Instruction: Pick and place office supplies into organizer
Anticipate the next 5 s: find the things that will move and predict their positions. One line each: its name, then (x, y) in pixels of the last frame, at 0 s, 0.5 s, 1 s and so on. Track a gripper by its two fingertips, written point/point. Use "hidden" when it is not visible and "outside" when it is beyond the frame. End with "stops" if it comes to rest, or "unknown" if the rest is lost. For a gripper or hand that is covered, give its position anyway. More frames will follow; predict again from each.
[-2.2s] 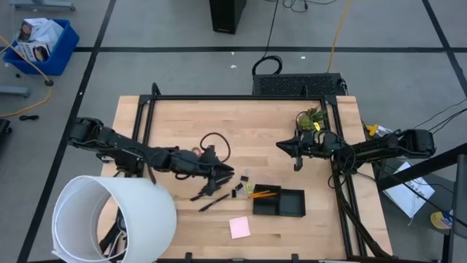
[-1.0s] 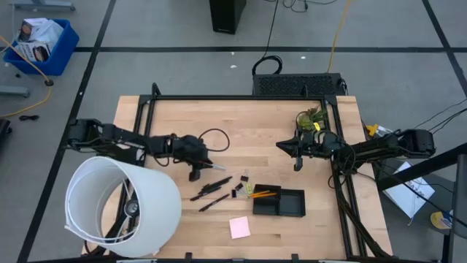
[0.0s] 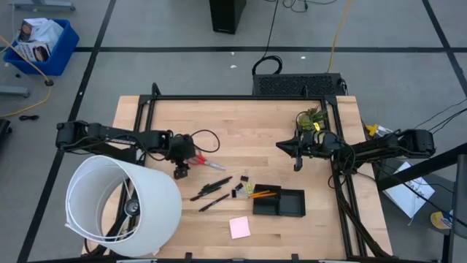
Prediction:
red-handled scissors: (203, 160) (203, 160) (204, 160) (207, 159) (215, 157) (226, 150) (238, 147) (250, 146) (258, 150) (263, 156) (269, 161)
robot's left gripper: (189, 159)/(190, 169) (190, 160)/(190, 169) (195, 160)/(195, 167) (200, 162)/(200, 163) (210, 159)/(210, 160) (219, 153)/(219, 154) (234, 144)/(233, 145) (245, 139)/(244, 140) (256, 143)/(255, 144) (261, 151)/(260, 151) (263, 155)/(262, 155)

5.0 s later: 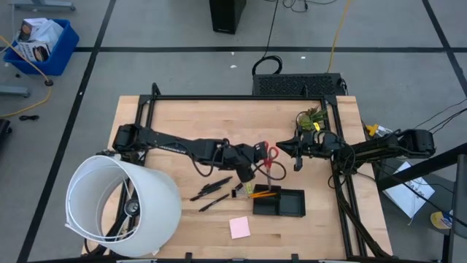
red-handled scissors: (269, 161) (273, 165) (277, 169) (276, 168) (272, 166) (270, 169) (269, 176) stops
robot's left gripper: (263, 155)/(262, 155) (264, 163)/(263, 164) (274, 161)/(273, 161) (273, 162)/(272, 162) (268, 160)/(267, 160) (265, 161)/(264, 161) (265, 170)/(264, 170) stops

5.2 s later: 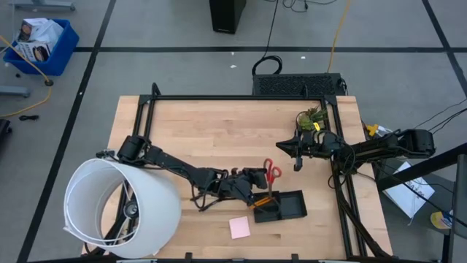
red-handled scissors: (271, 178) (270, 186) (269, 196) (269, 198) (269, 201) (270, 203) (273, 201) (277, 199) (280, 197) (284, 196) (287, 195)
robot's left gripper: (267, 170)/(266, 170) (268, 176)/(267, 175) (270, 184)/(268, 183) (270, 186)/(269, 184) (273, 184)/(271, 183) (273, 192)/(272, 190) (272, 194)/(269, 187) (277, 181)/(272, 170) (272, 145)/(263, 146) (261, 137)/(254, 146) (260, 139)/(255, 150)

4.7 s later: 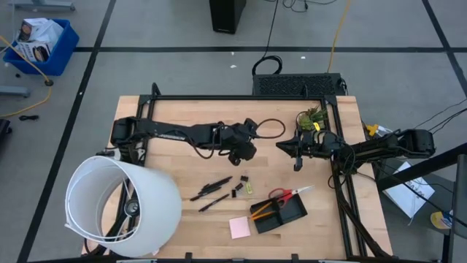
robot's left gripper: (260, 137)/(255, 147) (260, 142)/(256, 153) (274, 143)/(270, 157) (247, 136)/(246, 148) (218, 129)/(217, 143) (215, 134)/(213, 148) (216, 136)/(213, 148) (218, 138)/(216, 147) (216, 135)/(213, 145) (193, 142)/(189, 153) (196, 141)/(193, 152)
robot's right gripper: (277, 146)/(277, 145) (277, 146)/(277, 145) (277, 146)/(277, 145) (277, 146)/(277, 145) (277, 146)/(277, 145) (277, 146)/(277, 145) (277, 146)/(277, 145) (282, 139)/(282, 139) (279, 141)/(279, 140) (268, 156)/(268, 155) (278, 169)/(280, 164)

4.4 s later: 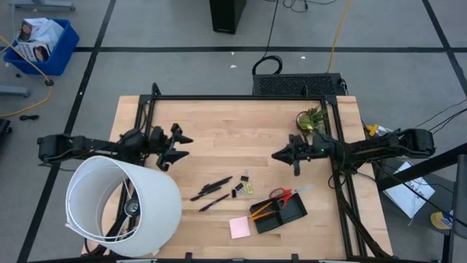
red-handled scissors: (287, 195) (287, 195) (287, 195) (287, 195) (287, 196) (287, 196) (286, 196) (283, 191) (282, 183) (273, 168) (276, 176)
robot's left gripper: (193, 141)/(189, 153) (196, 142)/(193, 154) (196, 139)/(194, 150) (196, 139)/(194, 149) (196, 139)/(194, 149) (196, 139)/(194, 149) (197, 139)/(195, 149) (197, 139)/(195, 149) (197, 139)/(195, 149) (197, 138)/(195, 148) (196, 135)/(196, 145)
robot's right gripper: (271, 155)/(271, 154) (277, 165)/(279, 161) (280, 180)/(282, 175) (274, 188)/(276, 184) (276, 193)/(279, 189) (278, 193)/(279, 192) (277, 193)/(278, 192) (274, 187)/(275, 186) (273, 179)/(273, 178) (266, 164)/(266, 162) (264, 172)/(264, 171)

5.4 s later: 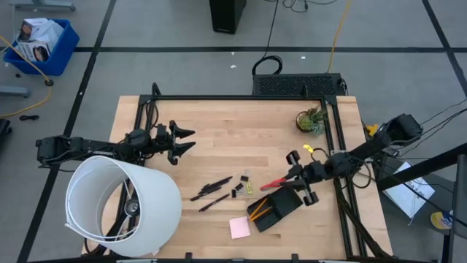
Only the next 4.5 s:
red-handled scissors: (279, 183) (264, 200) (255, 206) (249, 206) (242, 205) (240, 202) stops
robot's right gripper: (280, 183)/(280, 181) (262, 202)/(261, 200) (252, 206)/(251, 203) (253, 209)/(251, 205) (253, 210)/(251, 203) (250, 206)/(248, 200) stops

